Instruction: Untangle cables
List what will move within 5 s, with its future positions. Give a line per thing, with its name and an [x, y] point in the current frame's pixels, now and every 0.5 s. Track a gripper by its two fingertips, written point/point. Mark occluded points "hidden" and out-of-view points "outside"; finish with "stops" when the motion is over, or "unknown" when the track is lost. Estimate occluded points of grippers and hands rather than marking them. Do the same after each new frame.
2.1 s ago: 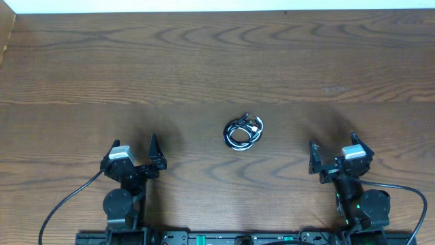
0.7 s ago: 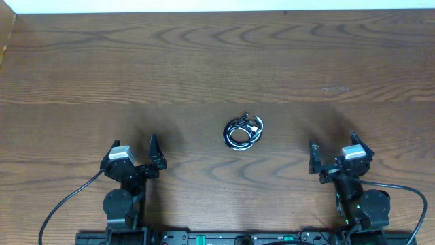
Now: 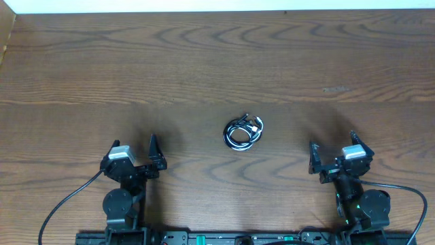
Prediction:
black cable: [241, 132] [241, 132] [241, 132] [241, 132] [241, 132] [241, 132] [241, 132] [245, 137] [251, 115] [256, 116] [261, 118]
white cable: [244, 134] [244, 134] [244, 134] [244, 134] [244, 134] [244, 134] [244, 134] [247, 140] [254, 118] [260, 119] [265, 121]
robot's left gripper: [119, 140]/[153, 136] [120, 142]/[154, 136] [121, 128]/[156, 122] [141, 139]/[175, 136] [160, 97]/[191, 98] [204, 118]/[227, 120] [218, 130]/[236, 134] [231, 135]/[232, 135] [238, 119]/[239, 118] [244, 125]/[245, 124] [248, 128]/[249, 127]
robot's right gripper: [311, 141]/[348, 134] [312, 142]/[349, 136] [311, 128]/[347, 123] [304, 129]/[338, 123] [294, 127]/[326, 118] [294, 127]/[325, 118] [294, 127]/[325, 118] [294, 128]/[325, 119] [283, 134]/[310, 122] [276, 137]/[296, 126] [277, 131]/[289, 133]

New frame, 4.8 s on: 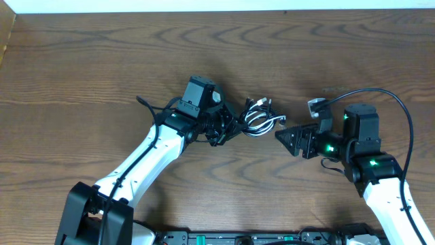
black cable: [258, 116] [267, 121] [275, 125] [275, 136] [273, 142] [287, 130] [291, 125] [286, 123] [282, 117] [279, 116] [276, 123]
white cable: [261, 119] [270, 124] [278, 128] [278, 138] [277, 142] [288, 133] [291, 130] [286, 130] [282, 124] [280, 123] [278, 126]
robot's left gripper: [247, 126]/[247, 125] [256, 132]/[257, 131] [268, 134]/[269, 133] [258, 141]/[259, 140] [247, 139]/[248, 138] [237, 134]/[238, 134] [246, 134]/[250, 134] [259, 130]/[270, 133] [269, 137]/[279, 142] [264, 133]/[276, 137] [245, 123]/[258, 125]
robot's right gripper: [277, 133]/[290, 131] [278, 131]/[288, 134] [284, 132]/[284, 132] [300, 146]/[300, 146] [307, 146]/[307, 146] [315, 124]/[315, 124] [291, 127]/[291, 127] [286, 120]/[286, 120] [282, 115]/[282, 115] [278, 117]/[278, 117] [277, 118]/[277, 118]

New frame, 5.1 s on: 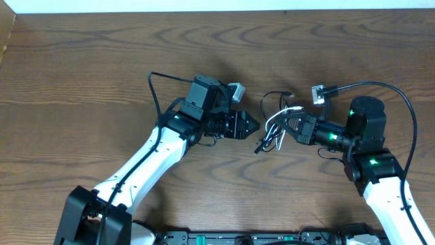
black cable: [275, 125] [277, 125] [273, 128] [267, 130] [266, 136] [262, 144] [252, 153] [261, 161] [262, 156] [276, 163] [281, 158]
white cable: [278, 127] [281, 126] [279, 128] [274, 132] [270, 139] [263, 144] [259, 145] [273, 146] [275, 146] [280, 148] [286, 142]
robot's left gripper: [247, 124]/[260, 126] [263, 132]/[276, 137] [265, 135]/[278, 139] [272, 137]/[273, 137] [247, 132]/[248, 132] [249, 131]/[250, 132] [263, 130]/[264, 131] [272, 132]/[273, 133] [277, 132]/[277, 133] [285, 140]/[285, 140] [266, 133]/[267, 133]
robot's right gripper: [277, 118]/[277, 118] [275, 120]/[275, 120] [275, 120]/[275, 120] [275, 121]/[275, 121] [299, 148]/[299, 148] [314, 134]/[330, 139] [285, 129]/[296, 131] [278, 130]/[288, 135] [277, 125]/[284, 132] [281, 130]/[282, 131] [305, 144]/[305, 144]

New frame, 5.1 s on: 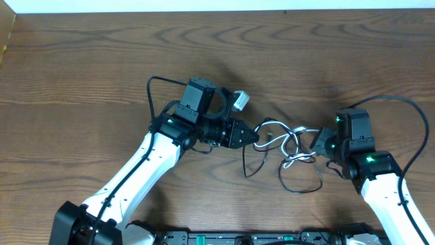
black cable: [283, 157] [269, 154] [258, 149] [254, 144] [251, 149] [242, 151] [223, 146] [218, 144] [228, 146] [231, 149] [237, 150]
white cable: [287, 141] [270, 139] [258, 135] [259, 127] [257, 131] [245, 135] [217, 134] [210, 134] [224, 135] [230, 139] [238, 142]
robot's left gripper: [259, 137]/[259, 138] [254, 137]/[255, 138] [261, 121]/[261, 121] [261, 121]/[262, 122] [262, 125]/[262, 126] [215, 129]/[216, 129] [189, 119]/[191, 119] [193, 112]/[194, 112] [222, 119]/[223, 119] [231, 125]/[232, 125] [228, 123]/[235, 126]
robot's right gripper: [319, 138]/[319, 138] [311, 125]/[328, 132] [282, 135]/[299, 135] [268, 133]/[284, 128] [269, 124]/[269, 124] [275, 135]/[275, 135] [284, 132]/[284, 132] [277, 131]/[287, 130] [251, 132]/[261, 124] [244, 135]/[250, 130] [263, 146]/[263, 146]

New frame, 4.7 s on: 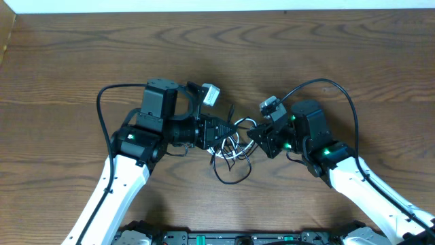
black cable: [232, 150] [240, 150] [238, 153] [233, 153] [231, 151] [230, 150] [227, 149] [235, 122] [246, 122] [255, 123] [255, 125]
white cable: [231, 141] [241, 142] [231, 135] [223, 136] [222, 136] [222, 136] [218, 135] [254, 99] [274, 106] [287, 112] [272, 115]
robot's left gripper: [235, 128]/[236, 128] [228, 123]/[234, 125] [221, 130]/[229, 132] [219, 132]/[229, 133] [205, 129]/[220, 131] [180, 136]/[195, 134] [188, 138]/[189, 138] [186, 142]/[187, 142] [186, 142]/[187, 142] [181, 124]/[202, 120] [221, 119]/[240, 119]
robot's right gripper: [248, 133]/[252, 130] [278, 145]/[278, 145] [244, 117]/[244, 117] [238, 116]/[238, 116] [256, 135]/[263, 132] [239, 141]/[248, 137] [231, 135]/[231, 135] [294, 69]/[294, 69] [343, 60]/[343, 60] [310, 98]/[310, 98] [279, 102]/[279, 102]

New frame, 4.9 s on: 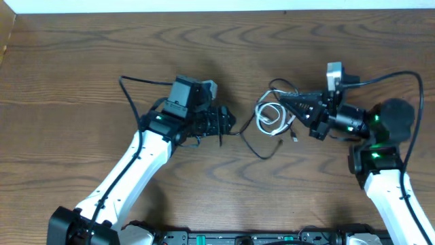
black cable: [255, 125] [254, 123] [253, 120] [253, 118] [257, 114] [264, 112] [268, 109] [270, 107] [266, 109] [260, 114] [262, 114]
white cable: [273, 114] [269, 117] [265, 121] [261, 123] [260, 125] [268, 130] [271, 126] [267, 128] [263, 128] [258, 130] [250, 135]
robot's left gripper: [216, 120]/[235, 120] [239, 113]/[256, 116] [250, 107]/[264, 112] [244, 98]/[259, 102] [231, 111]/[244, 111] [234, 121]/[243, 121] [250, 129]/[259, 131] [263, 135]/[267, 140] [263, 109]/[271, 115] [256, 114]/[258, 114] [250, 122]/[251, 122]
robot's right gripper: [281, 99]/[281, 99] [278, 104]/[278, 104] [278, 104]/[278, 104] [277, 109]/[277, 109] [285, 112]/[285, 112] [289, 100]/[289, 100] [288, 95]/[288, 95] [285, 86]/[285, 86] [284, 89]/[284, 89] [283, 90]/[283, 90] [283, 85]/[283, 85]

